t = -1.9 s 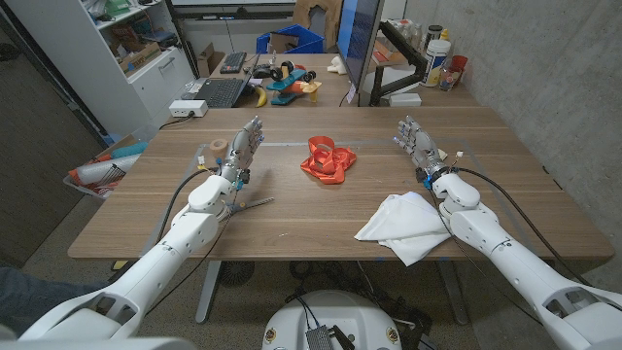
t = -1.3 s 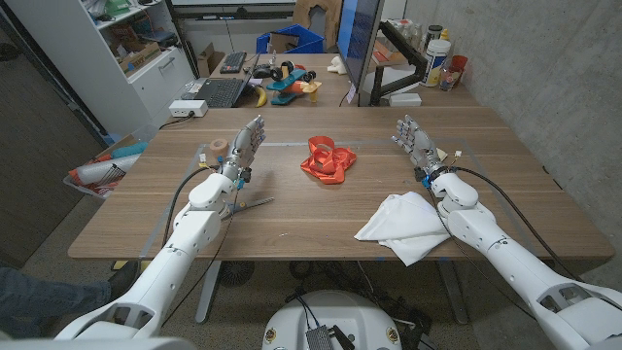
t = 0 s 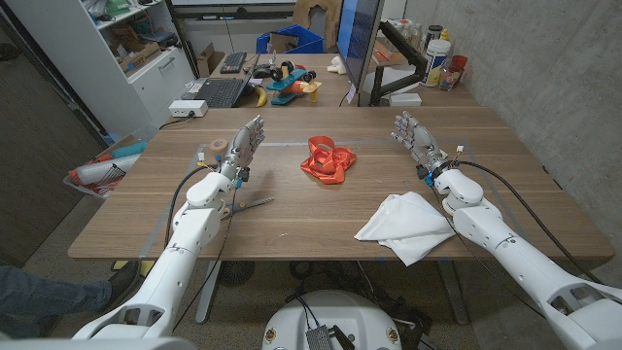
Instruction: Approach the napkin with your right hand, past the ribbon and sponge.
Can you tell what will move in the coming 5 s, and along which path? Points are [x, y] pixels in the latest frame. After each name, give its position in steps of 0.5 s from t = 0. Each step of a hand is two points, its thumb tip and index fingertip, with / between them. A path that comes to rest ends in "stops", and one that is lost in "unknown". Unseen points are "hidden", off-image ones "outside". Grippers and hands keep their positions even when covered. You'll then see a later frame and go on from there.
left robot hand: [253, 125]/[259, 116] [253, 125]/[259, 115] [253, 124]/[259, 114] [253, 124]/[260, 113] [254, 123]/[261, 113] [255, 123]/[262, 113] [258, 123]/[266, 112] [259, 123]/[268, 113] stops
right robot hand: [407, 122]/[404, 112] [406, 122]/[403, 112] [404, 122]/[401, 112] [405, 122]/[403, 112] [408, 122]/[408, 112] [413, 123]/[414, 113] [419, 125]/[420, 114] [422, 128]/[420, 118] [423, 131]/[420, 121] stops

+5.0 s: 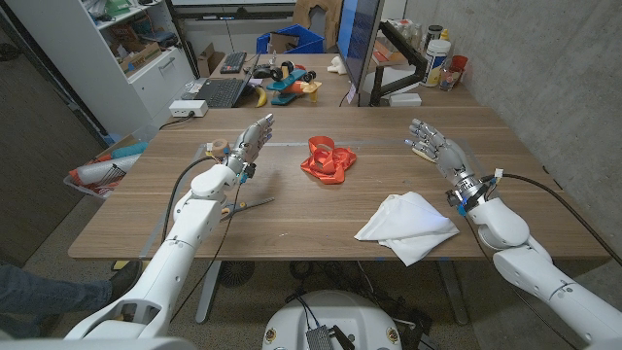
right robot hand: [421, 134]/[415, 120] [422, 136]/[417, 122] [424, 139]/[420, 125] [422, 142]/[419, 129] [419, 146]/[415, 132] [415, 149]/[412, 136] [411, 156]/[408, 140] [408, 164]/[403, 146] [402, 172]/[398, 152] [397, 181]/[394, 159] [393, 188]/[390, 166]

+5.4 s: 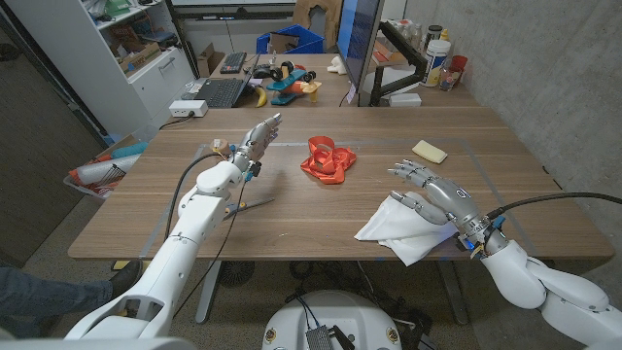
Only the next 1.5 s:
right robot hand: [391, 193]/[388, 170] [388, 196]/[385, 175] [385, 200]/[382, 181] [383, 202]/[380, 184]

